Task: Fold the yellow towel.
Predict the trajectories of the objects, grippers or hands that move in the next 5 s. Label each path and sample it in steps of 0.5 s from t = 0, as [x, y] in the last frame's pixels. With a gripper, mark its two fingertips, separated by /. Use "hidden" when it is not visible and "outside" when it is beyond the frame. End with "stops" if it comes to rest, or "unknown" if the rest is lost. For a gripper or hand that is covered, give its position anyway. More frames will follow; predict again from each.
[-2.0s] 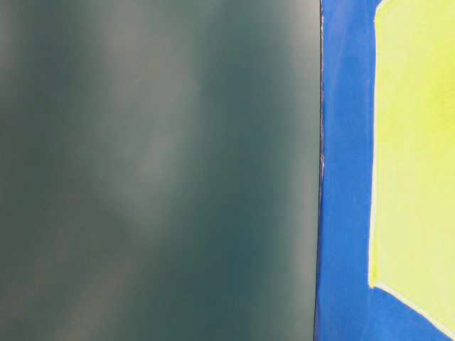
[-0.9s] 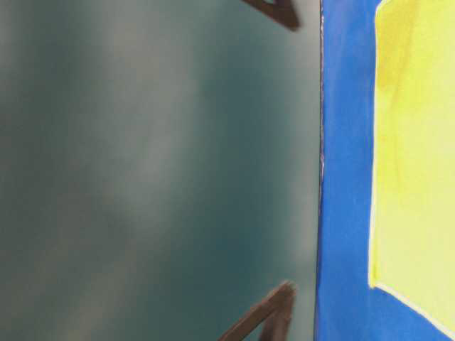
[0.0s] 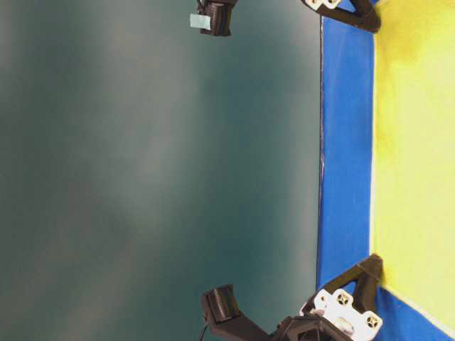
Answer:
yellow towel: [419, 155] [413, 155] [397, 154] [402, 153] [436, 167] [444, 170] [445, 169] [445, 167] [445, 162] stops
left gripper: [376, 255]/[380, 261] [361, 256]/[366, 261] [327, 258]/[332, 263] [356, 289]/[362, 294] outside outside outside [401, 303]/[431, 325] [435, 304]/[454, 316] [436, 305]/[454, 311] [446, 311]/[454, 316]
right gripper: [379, 25]/[376, 31] [366, 26]/[363, 31] [333, 27]/[330, 32] [334, 7]/[331, 12] outside outside outside outside outside outside outside

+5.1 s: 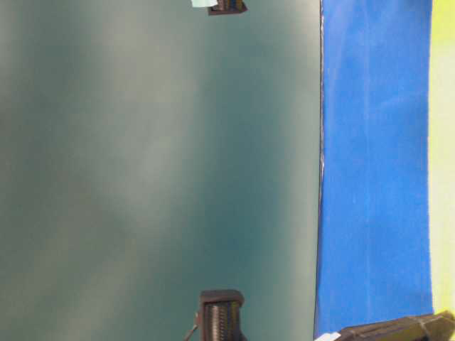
yellow towel: [443, 159] [388, 169] [368, 169] [334, 122] [351, 65] [360, 50] [370, 42] [386, 78] [402, 113] [405, 122] [409, 131]
left gripper: [448, 313]/[454, 318] [312, 303]/[317, 309] [277, 302]/[284, 308] [250, 187]/[259, 194] [278, 42]/[291, 51] [304, 13]/[320, 23] outside outside [454, 186]/[454, 198] [454, 189]/[454, 223] [440, 201]/[454, 259]
right gripper: outside outside outside [251, 48]/[247, 53] [236, 95]/[233, 100] [236, 106]/[232, 111] [243, 94]/[240, 99] [266, 120]/[263, 125] [289, 145]/[286, 151] [293, 153]/[290, 160] [292, 149]/[290, 155]

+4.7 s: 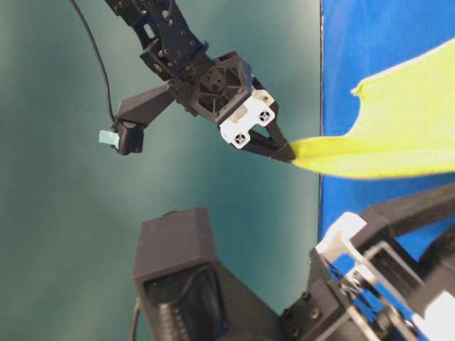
yellow towel: [405, 123] [412, 136] [414, 152] [414, 155] [414, 155] [414, 155] [414, 155] [414, 155] [415, 154] [410, 147] [395, 141]
left gripper: [454, 190]/[454, 238] [430, 208]/[454, 273] [360, 271]/[405, 329] [273, 287]/[301, 328] [235, 275]/[249, 299] [227, 259]/[237, 270] [243, 236]/[251, 239] [332, 195]/[338, 199] [360, 194]/[365, 199] [352, 195]/[357, 201] [320, 196]/[325, 201]
right gripper: [294, 155]/[291, 161] [291, 145]/[289, 151] [232, 63]/[229, 69] [217, 16]/[210, 22] [211, 28]/[202, 33] [228, 49]/[221, 54] [268, 71]/[264, 76] [360, 92]/[355, 98] [376, 96]/[373, 103] [369, 96]/[365, 102] [333, 97]/[329, 102]

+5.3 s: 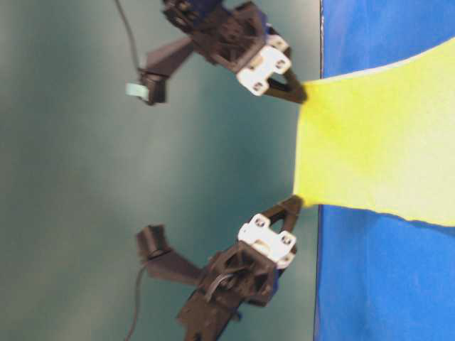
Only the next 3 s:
yellow towel: [384, 138] [381, 135] [425, 129] stops
left gripper: [296, 196]/[301, 200] [305, 211]/[312, 216] [426, 230]/[436, 236] [450, 232]/[452, 241] outside outside outside
right gripper: [306, 97]/[303, 102] [305, 73]/[301, 79] [410, 47]/[405, 55] [444, 43]/[438, 52] [371, 31]/[365, 40] [268, 17]/[262, 24] [205, 9]/[200, 14]

